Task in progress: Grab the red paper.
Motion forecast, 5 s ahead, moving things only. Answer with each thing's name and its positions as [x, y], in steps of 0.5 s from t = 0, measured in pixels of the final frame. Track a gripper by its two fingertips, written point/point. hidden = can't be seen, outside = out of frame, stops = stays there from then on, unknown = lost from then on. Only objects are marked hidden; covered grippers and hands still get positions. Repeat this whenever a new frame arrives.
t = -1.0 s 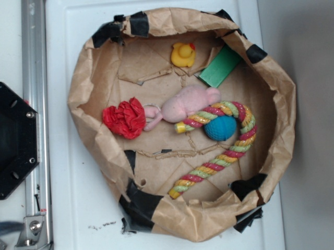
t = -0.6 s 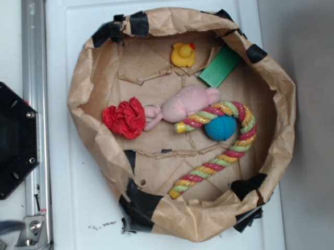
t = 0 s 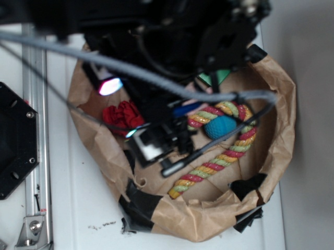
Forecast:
crumpled red paper: [124, 118] [124, 118] [124, 118] [124, 118] hidden [124, 118] [124, 118] [124, 118] [122, 123] [121, 129] [127, 133]
robot's right gripper: [102, 92]/[131, 150] [145, 92]/[169, 142] [139, 98]/[160, 146] [129, 123]/[138, 170] [134, 115]/[136, 162] [140, 80]/[147, 129] [146, 73]/[154, 122] [138, 107]/[143, 152] [137, 117]/[140, 162] [121, 126]/[125, 164] [122, 127]/[127, 164]

